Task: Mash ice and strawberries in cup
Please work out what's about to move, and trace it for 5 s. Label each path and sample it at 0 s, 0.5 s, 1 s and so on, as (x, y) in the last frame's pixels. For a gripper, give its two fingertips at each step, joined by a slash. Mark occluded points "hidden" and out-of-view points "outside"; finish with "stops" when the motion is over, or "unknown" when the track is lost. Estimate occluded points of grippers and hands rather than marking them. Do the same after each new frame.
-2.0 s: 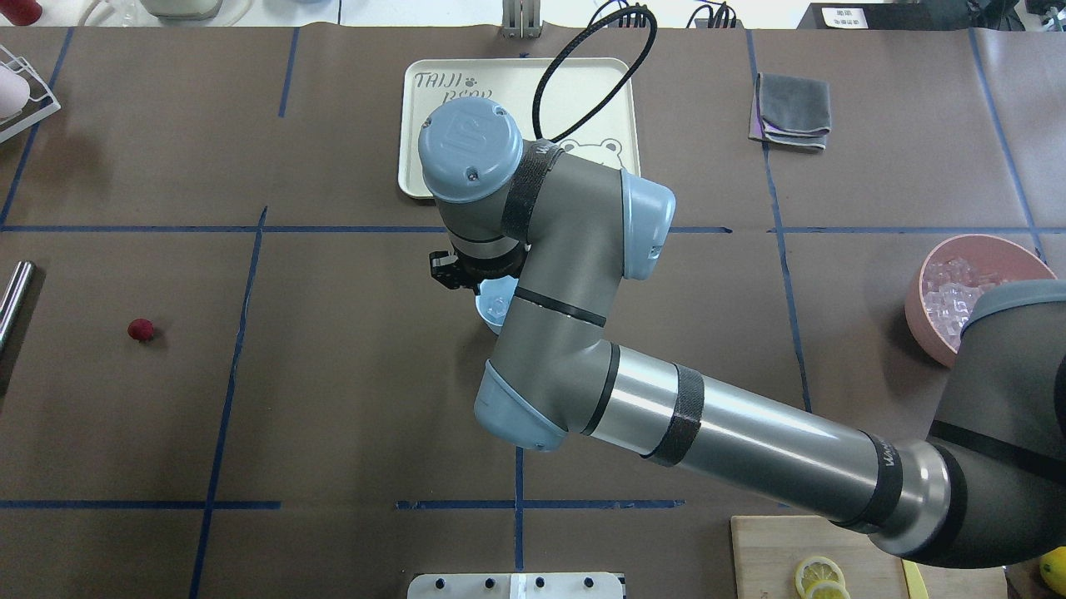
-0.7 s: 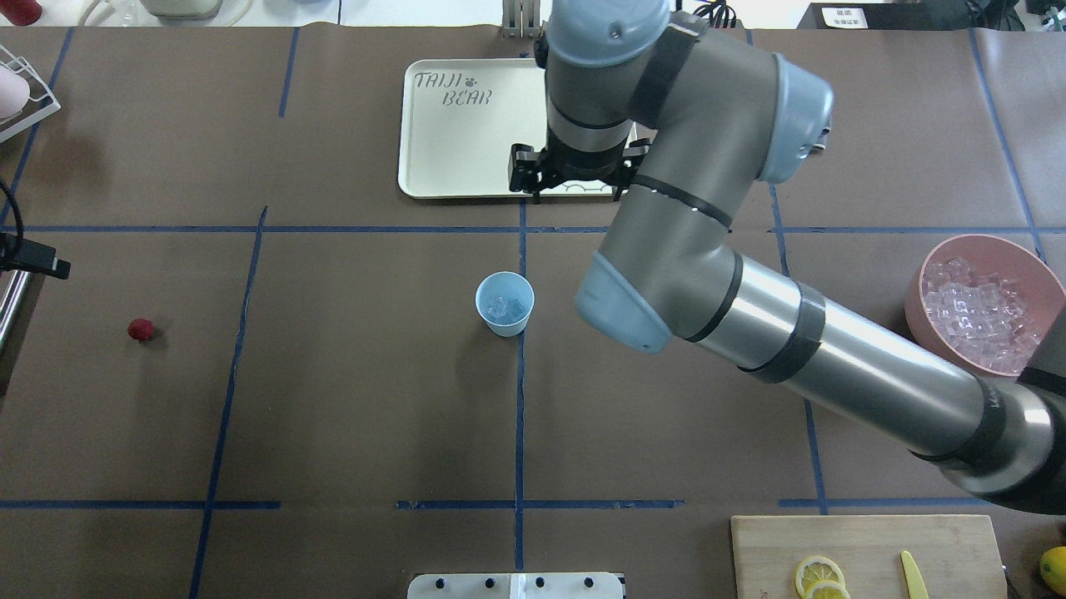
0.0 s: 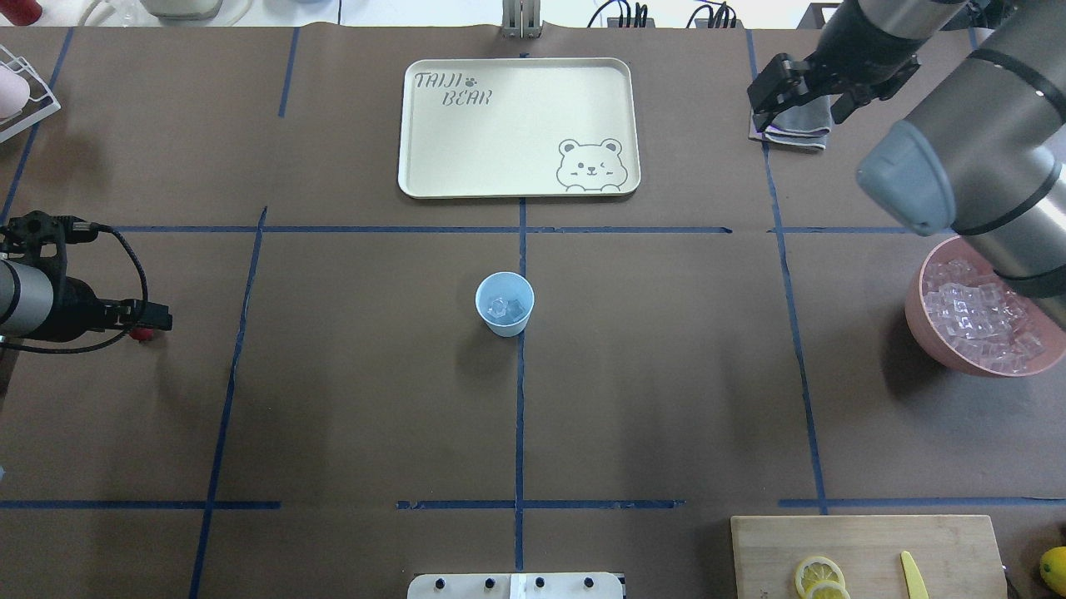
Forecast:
red strawberry: (142, 331) hidden hidden hidden hidden hidden (163, 306) (273, 265) (399, 243) (490, 255) (493, 267)
robot's left gripper: (108, 322)/(169, 321) (111, 332)/(172, 330) (111, 332)/(172, 331) (116, 331)/(176, 330) (121, 331)/(175, 330) (140, 328)/(161, 327) (151, 311)/(173, 310) (267, 267)/(291, 263) (397, 244)/(421, 238) (481, 260)/(503, 254) (489, 278)/(511, 272)
robot's right gripper: (757, 128)/(828, 120) (850, 118)/(920, 108) (857, 119)/(927, 109) (858, 119)/(927, 109) (857, 119)/(927, 108) (861, 118)/(931, 108) (950, 128)/(1021, 117) outside outside outside outside

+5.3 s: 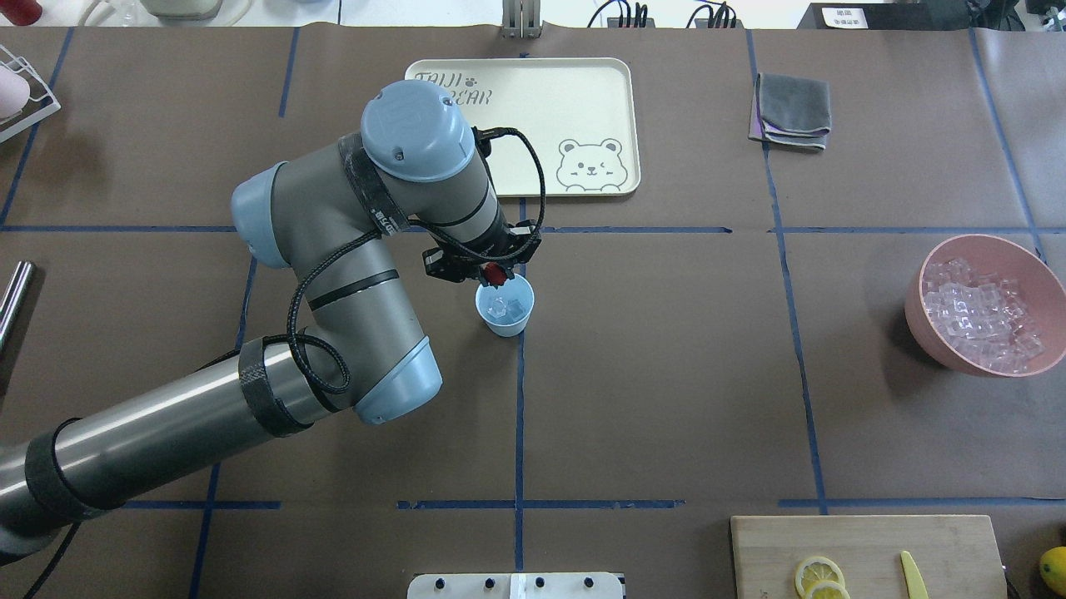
red strawberry: (495, 275) (516, 304) stops
robot's left gripper: (488, 281)/(510, 274) (469, 284)/(523, 269) (448, 288)/(513, 272) (323, 265)/(393, 260) (129, 241)/(203, 246) outside/(47, 238) outside/(17, 236) outside/(11, 251) outside/(19, 262) outside/(35, 284) outside/(44, 296)

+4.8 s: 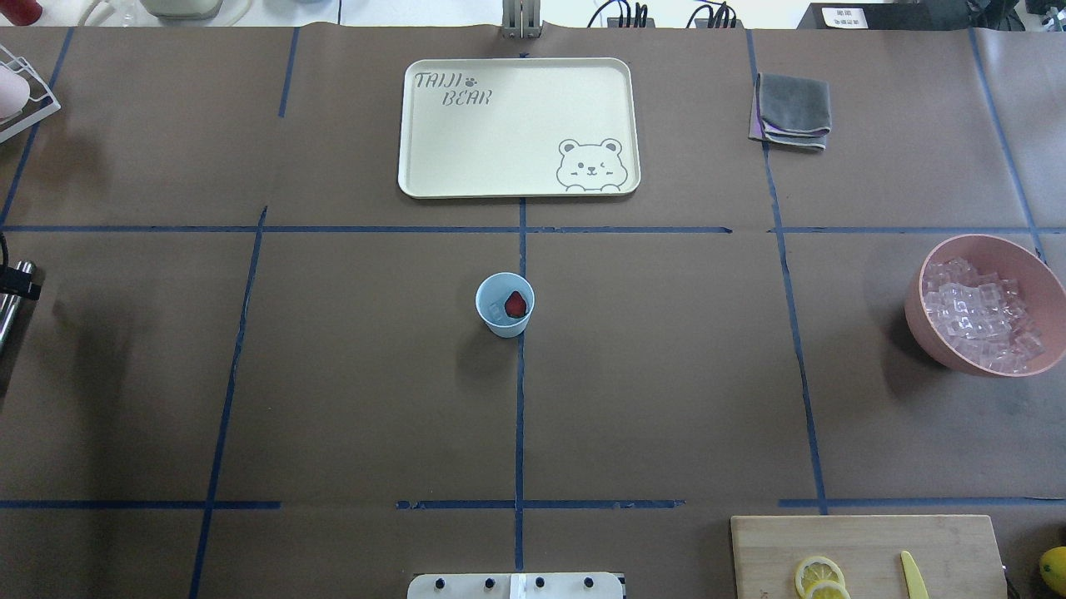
steel muddler with black tip: (5, 326) (5, 326) (5, 326) (3, 323) (18, 272) (64, 184) (199, 173) (338, 167) (400, 176) (429, 192) (456, 207)
robot's left gripper: outside/(40, 293) outside/(44, 298) (7, 298)/(37, 299) (15, 295)/(33, 296) (35, 229)/(53, 232) (81, 137)/(100, 143) (241, 139)/(256, 149) (359, 120)/(375, 130) (418, 117)/(435, 127) (436, 137)/(456, 152) (455, 170)/(476, 185)

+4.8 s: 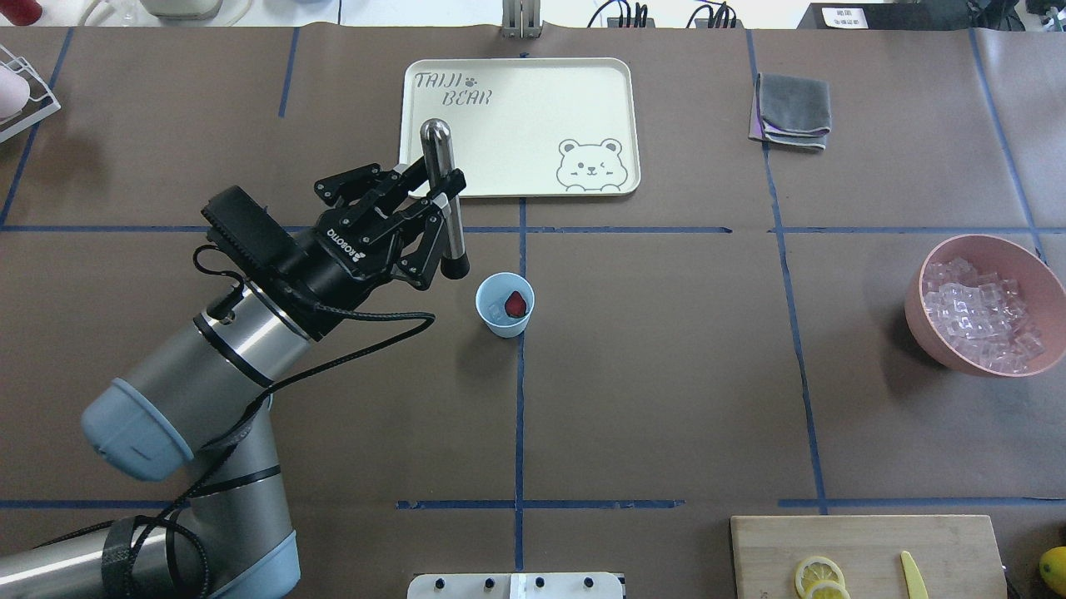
steel muddler with black tip: (445, 201) (468, 214) (492, 226) (503, 240) (504, 252) (505, 257) (506, 260) (507, 265) (508, 269) (510, 270) (509, 258)
robot's left gripper: (442, 158)/(462, 174) (474, 175)/(494, 189) (489, 191)/(507, 205) (499, 203)/(517, 216) (499, 215)/(517, 229) (503, 223)/(520, 237) (502, 225)/(520, 239) (502, 232)/(520, 246) stops

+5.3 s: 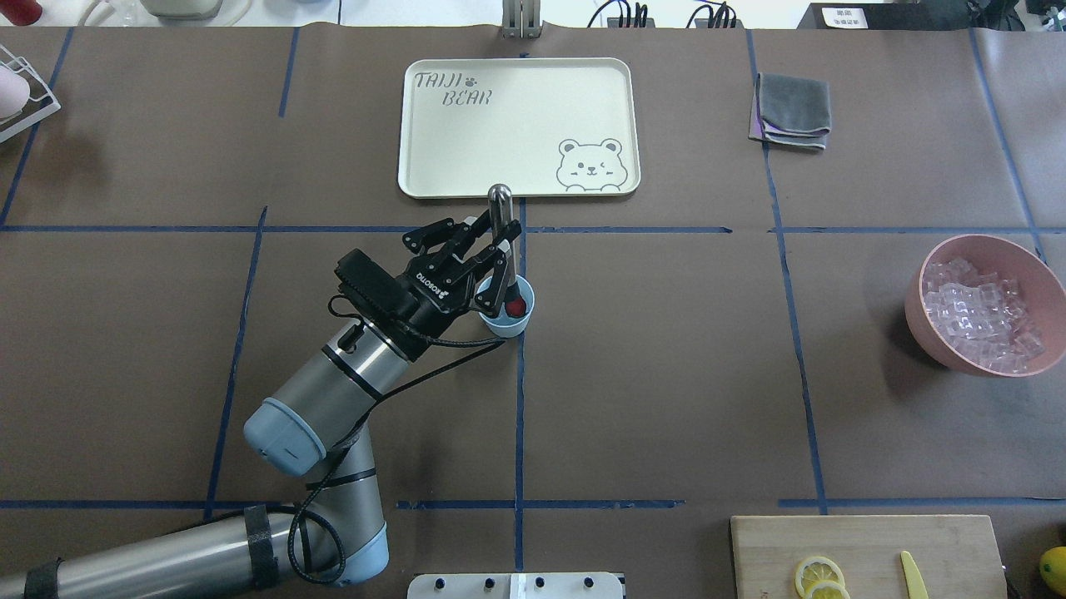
steel muddler with black tip: (506, 248) (502, 192) (502, 138) (466, 148) (427, 157) (343, 168) (251, 212) (164, 283) (91, 324) (11, 323) (0, 327)
robot's left gripper: (502, 211)/(520, 224) (495, 152)/(515, 166) (491, 89)/(516, 100) (473, 90)/(496, 95) (419, 108)/(438, 110) (338, 123)/(355, 121) (252, 169)/(269, 166) (165, 248)/(183, 244) (105, 292)/(123, 291) (31, 286)/(50, 287) outside/(16, 295)

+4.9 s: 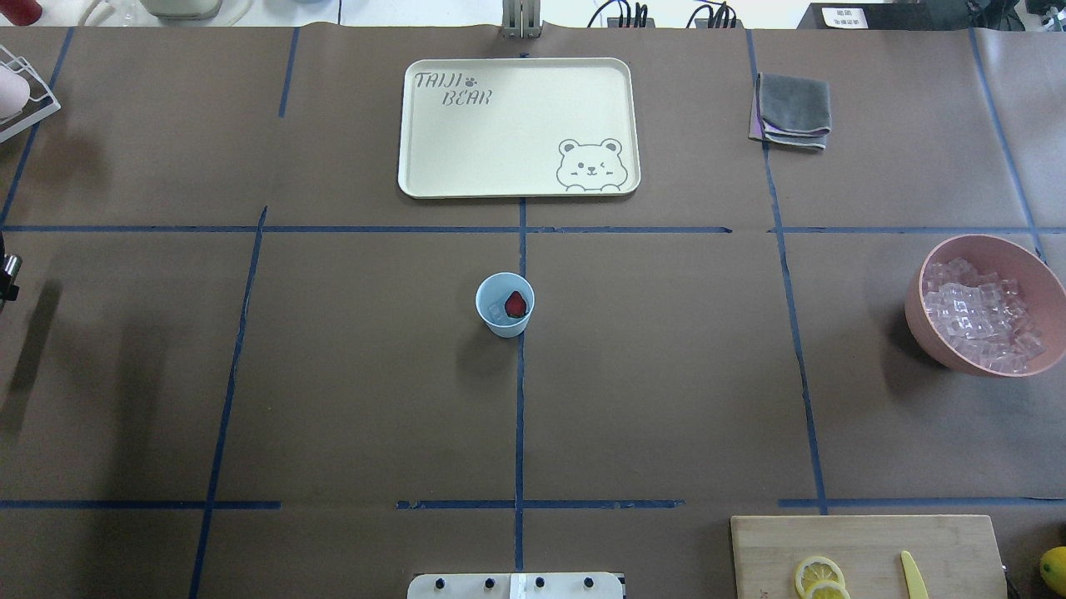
robot's left gripper: outside/(19, 294) outside/(6, 289) outside/(13, 283) outside/(24, 282) outside/(3, 270) outside outside outside stops

